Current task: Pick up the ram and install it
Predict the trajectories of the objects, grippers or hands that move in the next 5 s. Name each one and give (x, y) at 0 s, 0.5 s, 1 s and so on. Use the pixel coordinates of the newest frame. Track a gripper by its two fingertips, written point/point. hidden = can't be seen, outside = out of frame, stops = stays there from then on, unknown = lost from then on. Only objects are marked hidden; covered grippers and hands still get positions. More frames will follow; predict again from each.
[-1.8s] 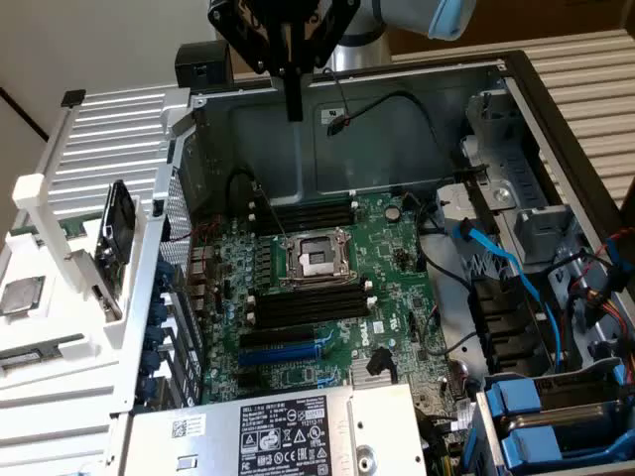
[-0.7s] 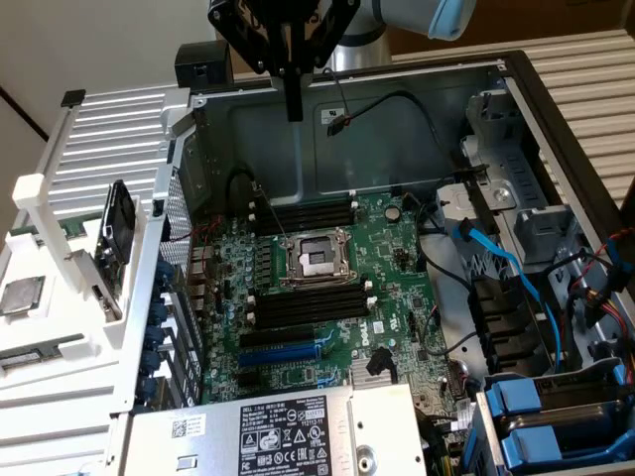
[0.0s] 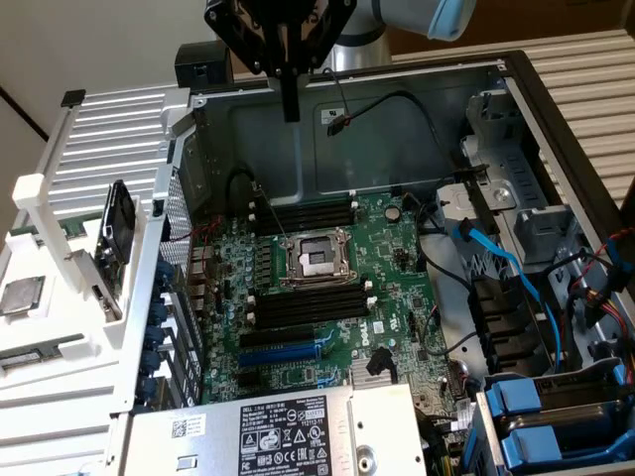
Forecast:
black robot gripper: (288, 122)/(296, 121) (271, 123)/(279, 122) (252, 126)/(259, 125) (231, 129)/(238, 128) (205, 132)/(212, 131) (178, 135)/(186, 134) (152, 138)/(159, 137) (125, 141)/(133, 140) (100, 143)/(108, 142) (76, 146)/(85, 145) (52, 149)/(61, 148)

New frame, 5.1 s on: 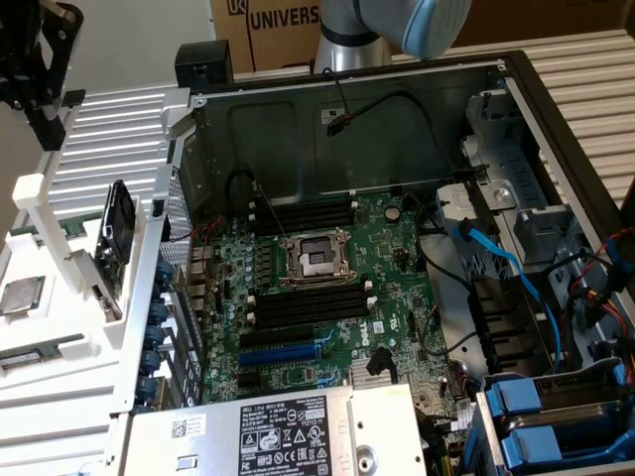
black robot gripper: (48, 150)/(57, 149) (24, 153)/(32, 152) outside outside outside outside outside outside outside outside outside

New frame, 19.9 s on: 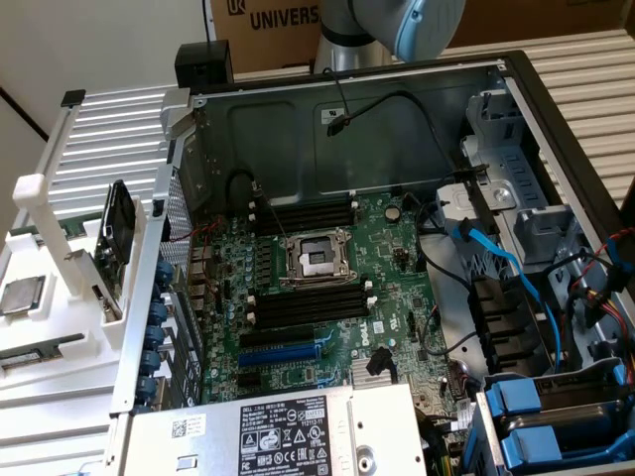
black robot gripper: outside outside outside outside outside outside outside (0, 303)/(3, 300) (1, 313)/(7, 310) (2, 319)/(10, 316) (3, 324)/(12, 321)

